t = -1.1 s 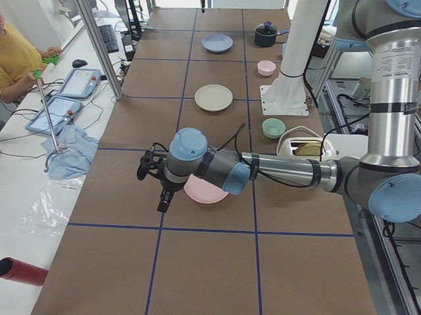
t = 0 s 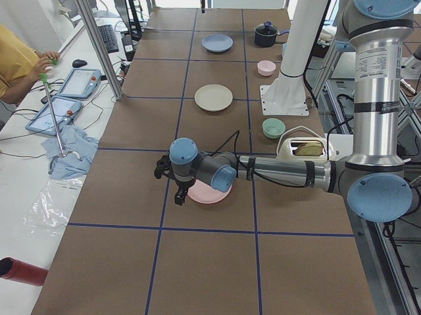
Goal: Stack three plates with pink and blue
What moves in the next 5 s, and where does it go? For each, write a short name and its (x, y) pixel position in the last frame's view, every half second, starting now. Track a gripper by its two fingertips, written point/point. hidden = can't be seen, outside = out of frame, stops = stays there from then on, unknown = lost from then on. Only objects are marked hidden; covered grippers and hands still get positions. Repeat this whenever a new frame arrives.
pink plate: (208, 187) (208, 187) (209, 185) (210, 181) (211, 155) (211, 126) (212, 98) (215, 89) (214, 93) (213, 97) (213, 97)
left gripper: (177, 203)/(181, 205) (184, 204)/(188, 205) (188, 205)/(193, 205) (189, 205)/(195, 205) (191, 176)/(196, 176) (193, 143)/(197, 144) (195, 110)/(198, 111) (199, 100)/(202, 101) (199, 99)/(203, 100) (196, 94)/(200, 96) (193, 89)/(197, 91)
right gripper: (202, 13)/(204, 13) (202, 14)/(204, 14) (203, 14)/(205, 14) (203, 14)/(205, 14) (202, 15)/(204, 15) (202, 15)/(204, 15) (202, 15)/(204, 15) (202, 16)/(204, 16) (205, 20)/(207, 20) (209, 25)/(211, 25) (212, 29)/(214, 29)

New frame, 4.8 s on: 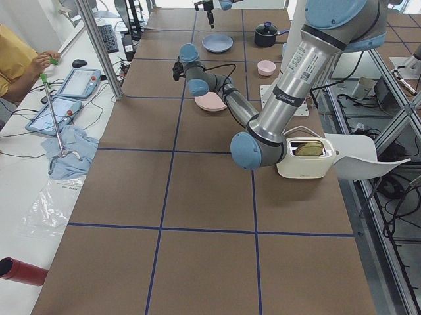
blue plate: (217, 43) (216, 43) (215, 44) (213, 45) (213, 59) (212, 74) (212, 86) (213, 95) stops
left gripper: (193, 89)/(198, 91) (192, 90)/(197, 92) (191, 90)/(195, 92) (190, 91)/(194, 93) (186, 104)/(190, 105) (182, 118)/(186, 119) (179, 127)/(183, 129) (180, 128)/(183, 129) (177, 143)/(181, 145) (167, 177)/(171, 179) (157, 210)/(160, 213)
right gripper: (212, 28)/(214, 28) (211, 31)/(213, 30) (211, 33)/(213, 33) (210, 36)/(212, 36) (211, 50)/(213, 50) (212, 65)/(214, 65) (212, 75)/(215, 75) (212, 77)/(215, 77) (204, 56)/(207, 55) (205, 32)/(207, 32) (207, 11)/(209, 11)

